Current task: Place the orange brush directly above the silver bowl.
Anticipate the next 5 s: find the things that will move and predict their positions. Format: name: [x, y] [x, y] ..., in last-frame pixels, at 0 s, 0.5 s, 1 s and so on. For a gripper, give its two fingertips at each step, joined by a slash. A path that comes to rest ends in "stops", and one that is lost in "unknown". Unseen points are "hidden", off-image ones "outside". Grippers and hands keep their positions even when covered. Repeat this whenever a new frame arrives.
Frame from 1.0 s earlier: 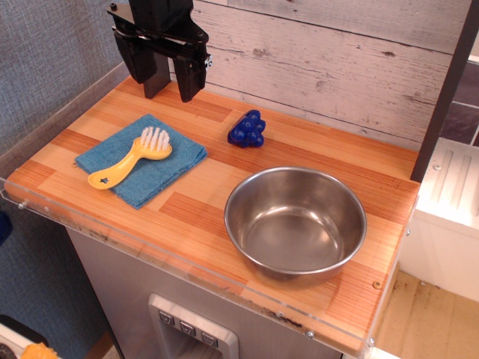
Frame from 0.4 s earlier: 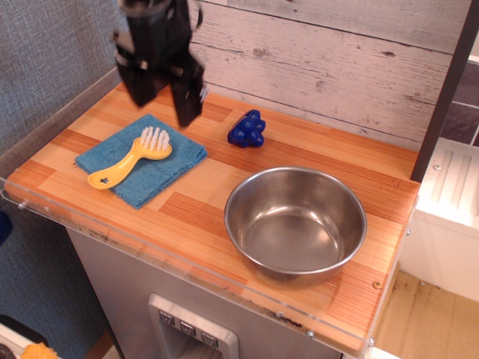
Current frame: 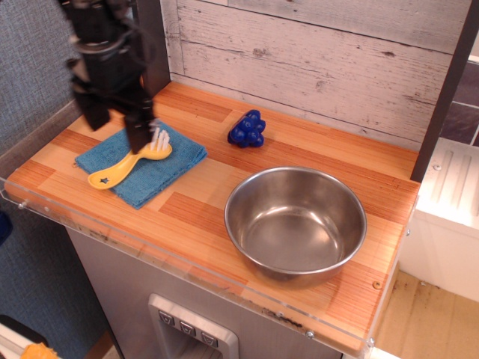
yellow-orange brush with white bristles: [132, 158] [132, 158] [141, 155] [151, 155] [153, 156] [156, 153] [158, 151] [159, 144] [152, 96] [258, 93] [317, 116]
blue folded cloth: [141, 160] [141, 160] [150, 158] [160, 158] stops
black robot gripper: [98, 127]/[138, 151] [97, 156]/[135, 175] [108, 159]/[144, 177] [114, 148]/[151, 169] [115, 140]/[152, 161] [129, 147]/[155, 162] [143, 153]/[157, 162] [144, 145]/[159, 154] [137, 95]/[154, 103] [243, 96]/[261, 102] [301, 122]/[321, 129]

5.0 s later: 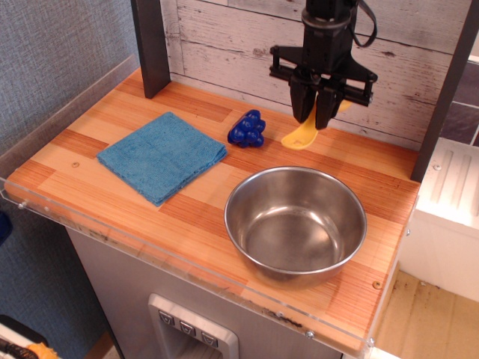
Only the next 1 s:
yellow-orange brush with white bristles: [317, 116] [315, 153] [316, 161]
black robot gripper: [301, 122]/[321, 129] [290, 136]/[328, 147] [269, 103]/[323, 122]

